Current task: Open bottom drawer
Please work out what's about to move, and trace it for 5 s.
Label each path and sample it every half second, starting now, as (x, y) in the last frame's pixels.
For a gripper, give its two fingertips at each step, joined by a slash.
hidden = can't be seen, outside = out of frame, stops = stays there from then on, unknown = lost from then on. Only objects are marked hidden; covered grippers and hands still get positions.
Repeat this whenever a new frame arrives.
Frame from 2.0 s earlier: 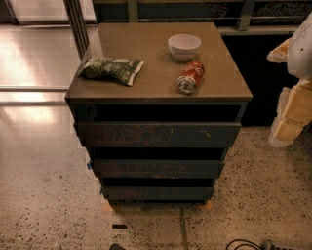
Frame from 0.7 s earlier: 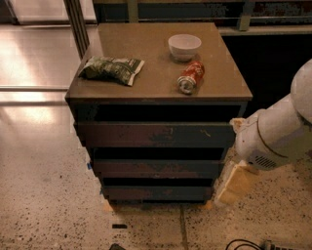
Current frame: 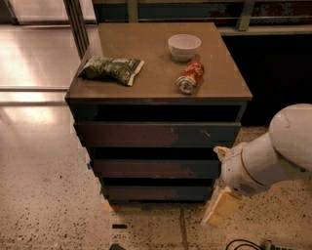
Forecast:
robot gripper: (215, 149)/(206, 225) (207, 166)/(201, 235) (203, 177)/(196, 241) (200, 186)/(190, 245) (196, 195)/(184, 248) (193, 196)/(177, 248) (192, 197)/(175, 247) (187, 198)/(174, 246) (182, 200)/(173, 244) (172, 200)/(161, 243) (169, 201)/(156, 243)

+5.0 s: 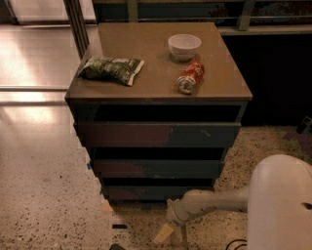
robot gripper: (169, 201)/(156, 243) (167, 191)/(154, 228) (169, 181)/(153, 213) (166, 181)/(152, 212) (165, 181)/(151, 212) (165, 183)/(150, 216) (165, 186)/(150, 220) (165, 187)/(150, 220) (165, 188)/(150, 223) (169, 189)/(152, 222) (167, 190)/(151, 224)

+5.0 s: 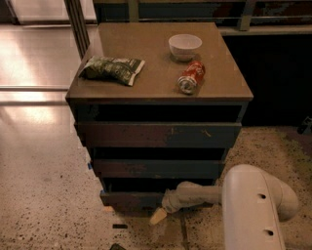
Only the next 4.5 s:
dark gray drawer: (157, 188) (158, 195) (158, 201) (158, 203) (158, 208) (158, 208) (158, 215) (158, 217) stops
robot gripper: (167, 190)/(151, 224) (167, 196)/(150, 228) (167, 202)/(150, 232) (167, 205)/(149, 236) (168, 213)/(149, 242) (169, 216)/(150, 247) (176, 229)/(159, 248) (178, 234)/(162, 248) (179, 237)/(163, 248) (180, 238)/(164, 248)

